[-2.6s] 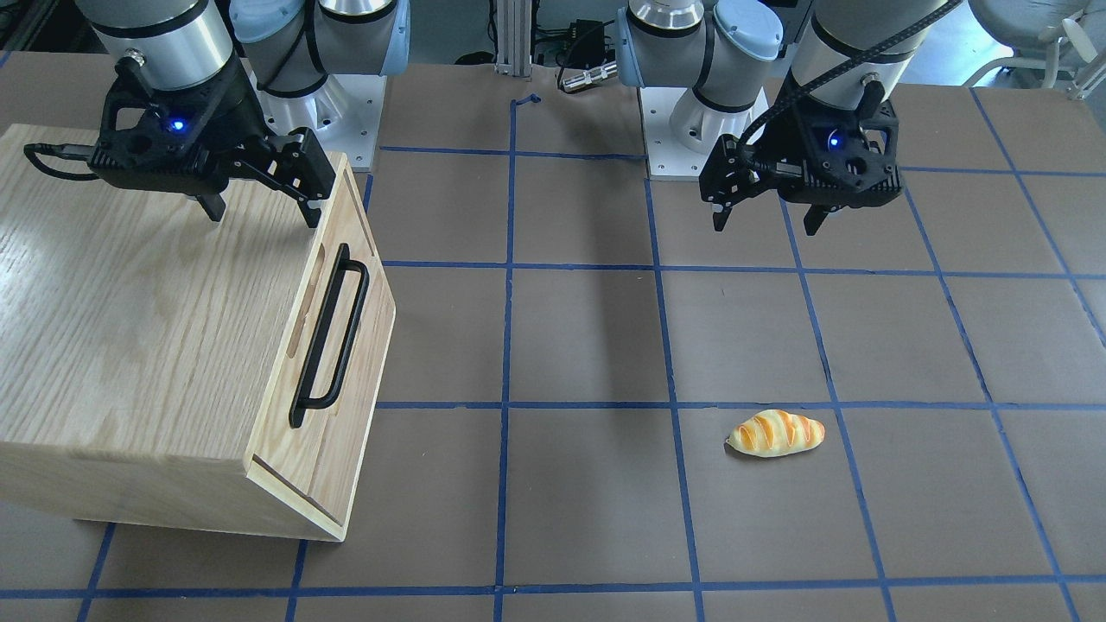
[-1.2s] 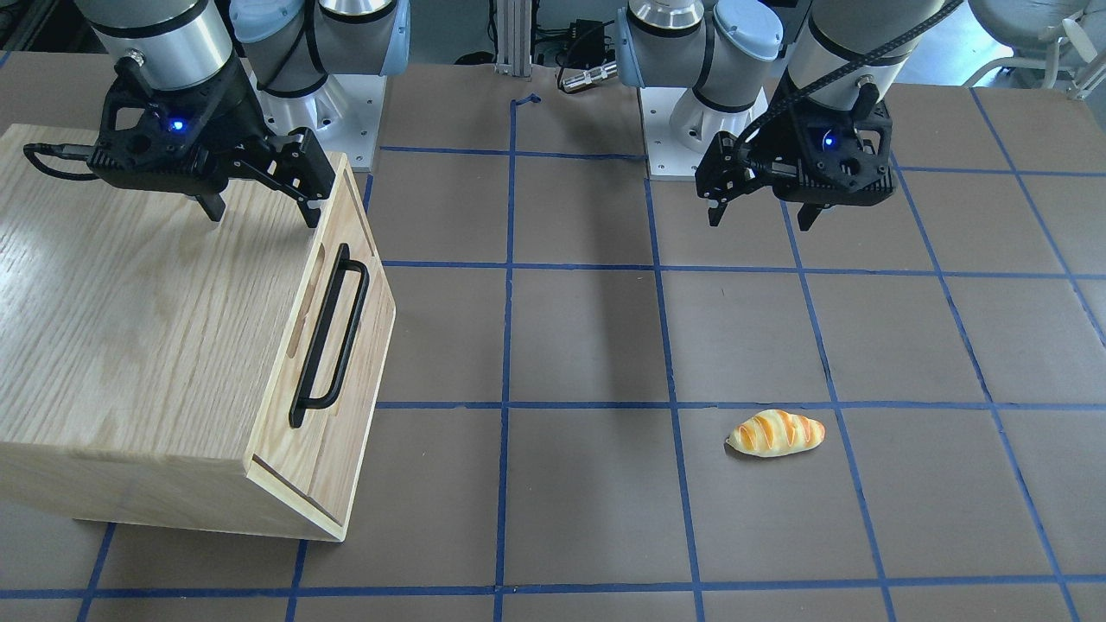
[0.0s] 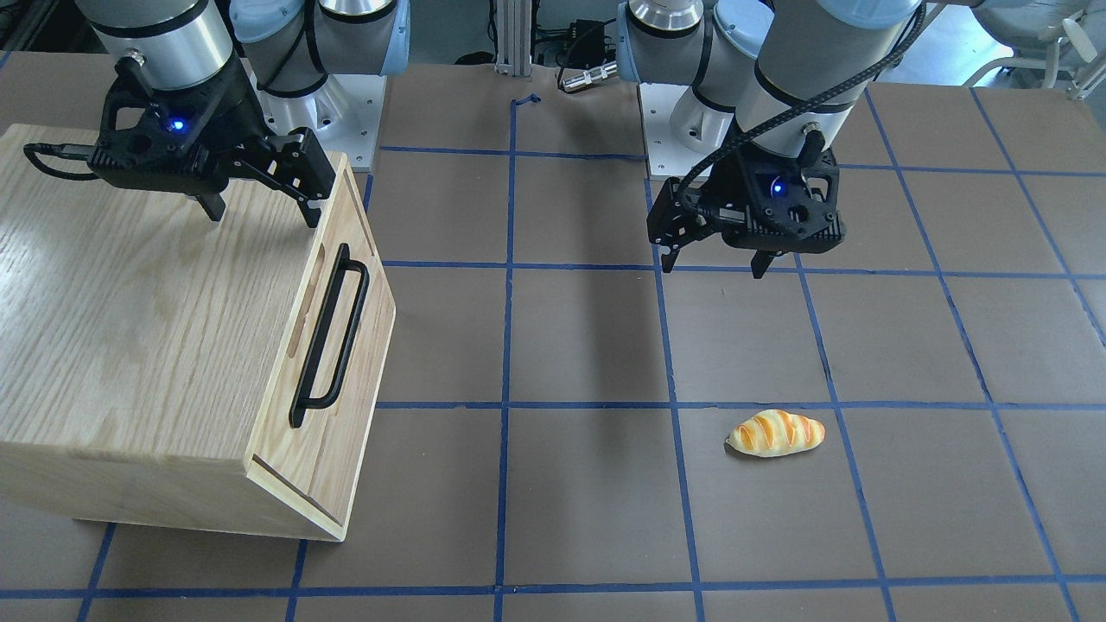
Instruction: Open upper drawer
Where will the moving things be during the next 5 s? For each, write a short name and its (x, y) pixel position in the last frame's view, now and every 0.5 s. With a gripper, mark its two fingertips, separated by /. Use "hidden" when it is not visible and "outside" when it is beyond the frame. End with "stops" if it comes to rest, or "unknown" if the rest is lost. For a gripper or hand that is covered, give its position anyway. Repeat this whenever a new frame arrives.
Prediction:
robot's left gripper: (749, 273)/(668, 268) (679, 302)/(600, 288) (604, 311)/(523, 298) (541, 319)/(459, 308) (500, 328)/(416, 323) (460, 332)/(375, 330) (437, 339)/(352, 334) (422, 333)/(337, 323) (421, 339)/(338, 326) stops

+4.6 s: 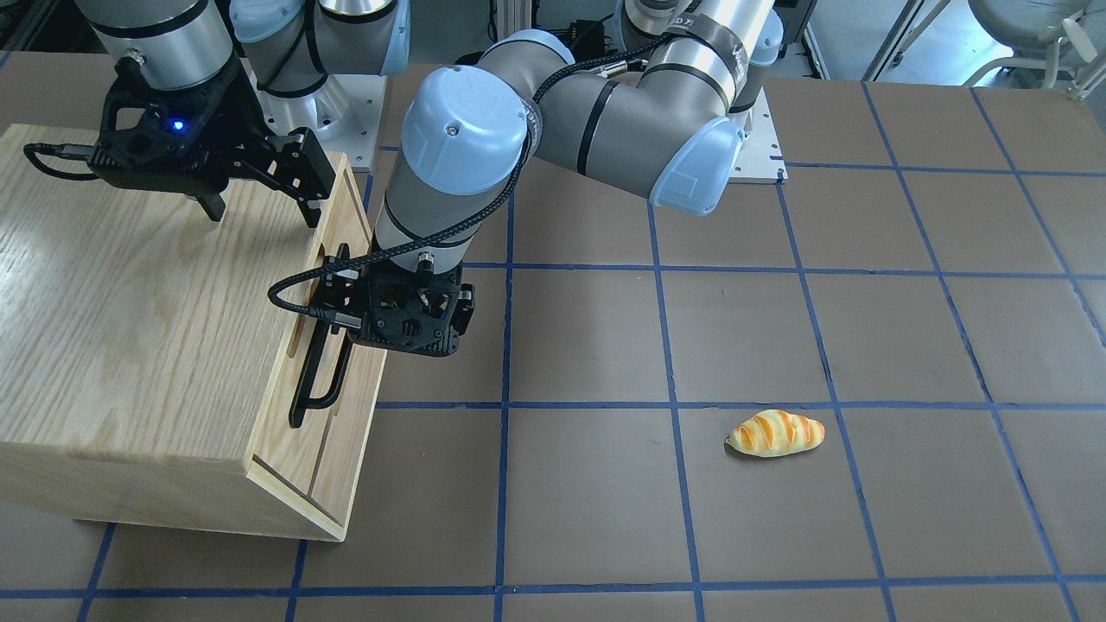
wooden upper drawer with black handle: (180, 340) (180, 340) (180, 340) (184, 340) (188, 340) (202, 341) (216, 341) (231, 342) (257, 343) (284, 343) (310, 344)
robot's left gripper: (420, 342)/(338, 329) (422, 347)/(341, 335) (425, 350)/(344, 336) (430, 351)/(349, 336) (436, 356)/(356, 340) (447, 360)/(366, 343) (464, 366)/(384, 349) (479, 374)/(399, 357) (501, 384)/(420, 369) (534, 396)/(452, 381) (559, 403)/(476, 388)

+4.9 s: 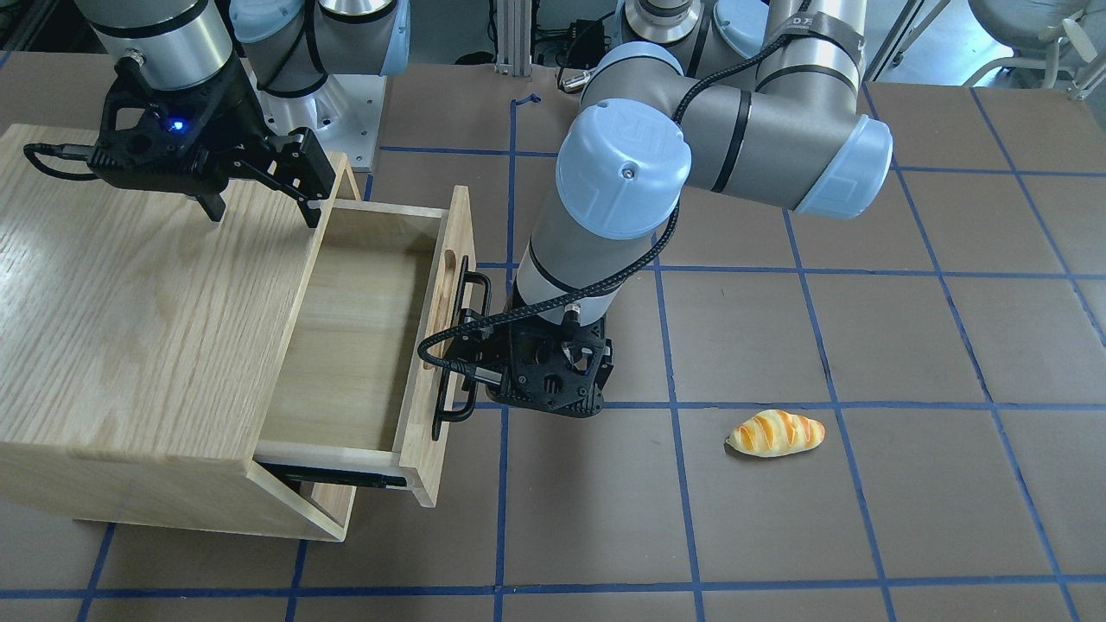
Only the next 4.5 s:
wooden upper drawer with black handle: (304, 344) (327, 345) (351, 346) (373, 347) (382, 348) (390, 348) stops
robot's left gripper: (553, 401)/(470, 386) (578, 409)/(496, 394) (614, 414)/(531, 400) (620, 415)/(537, 401) (640, 419)/(557, 405) (648, 411)/(564, 396) (707, 366)/(619, 357) (807, 323)/(721, 326) (820, 276)/(737, 278) (830, 248)/(745, 251)

